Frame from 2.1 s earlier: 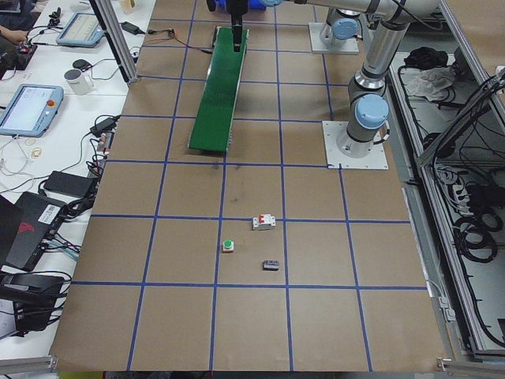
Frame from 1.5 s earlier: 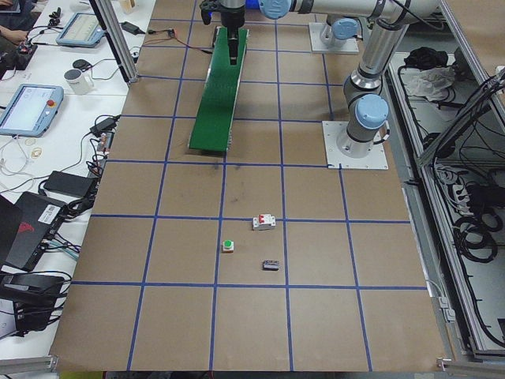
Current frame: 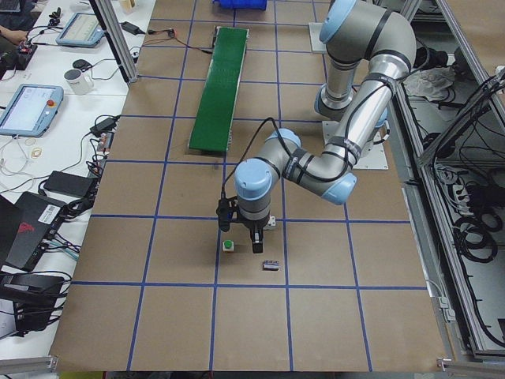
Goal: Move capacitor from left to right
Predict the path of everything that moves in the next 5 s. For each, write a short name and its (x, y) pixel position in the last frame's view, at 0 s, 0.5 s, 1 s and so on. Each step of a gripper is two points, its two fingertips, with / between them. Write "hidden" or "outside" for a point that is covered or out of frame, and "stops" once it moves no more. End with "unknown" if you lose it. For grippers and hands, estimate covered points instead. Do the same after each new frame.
small dark cylindrical capacitor: (271, 265) (271, 265) (271, 265) (271, 265) (271, 265) (271, 265) (259, 241) (242, 203) (224, 165) (215, 146) (210, 135)
robot's left gripper: (257, 249)/(256, 222) (253, 270)/(255, 244) (254, 272)/(258, 246) (259, 272)/(263, 247) (265, 276)/(268, 251) (266, 273)/(269, 254) (269, 264)/(270, 255) (258, 234)/(259, 225) (225, 178)/(226, 170) (210, 143)/(211, 136) (206, 139)/(207, 133)

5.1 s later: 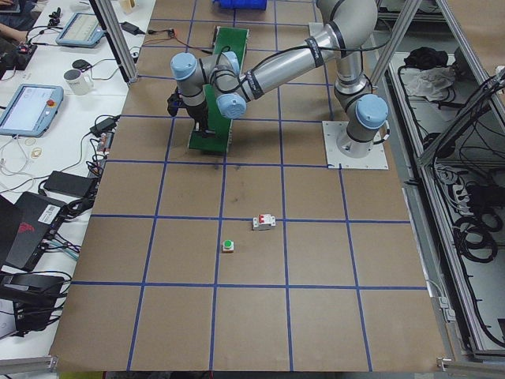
small dark cylindrical capacitor: (208, 132) (209, 132) (209, 132) (209, 131) (209, 127) (211, 120) (213, 112) (214, 105) (216, 98) (218, 91) (219, 84)
robot's left gripper: (206, 138)/(207, 132) (206, 137)/(207, 131) (208, 138)/(209, 132) (208, 139)/(209, 132) (203, 128)/(205, 113) (220, 104)/(222, 87) (242, 62)/(241, 47) (245, 46)/(247, 31) stops
robot's right gripper: outside outside outside outside outside outside outside (226, 20)/(225, 11) (226, 35)/(226, 28) (228, 38)/(228, 32) (228, 38)/(228, 32)

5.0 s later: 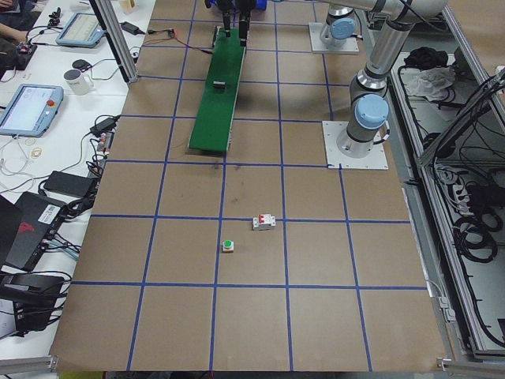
small dark cylindrical capacitor: (219, 84) (220, 78) (222, 72) (223, 67) (224, 61) (226, 55) (227, 50) (228, 45) (227, 35) (224, 17) hidden
robot's right gripper: (228, 38)/(228, 32) (228, 39)/(229, 33) (228, 40)/(229, 33) (228, 40)/(229, 34) (228, 40)/(229, 34) (228, 42)/(230, 36) (228, 44)/(231, 37) (229, 45)/(232, 38) (230, 43)/(232, 37) (226, 30)/(226, 27) outside

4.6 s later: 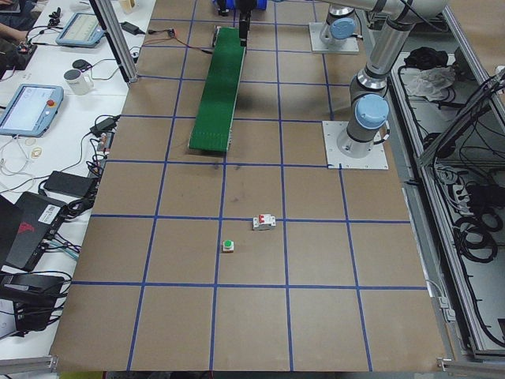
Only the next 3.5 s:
robot's right gripper: (224, 22)/(225, 18) outside outside outside outside outside outside outside

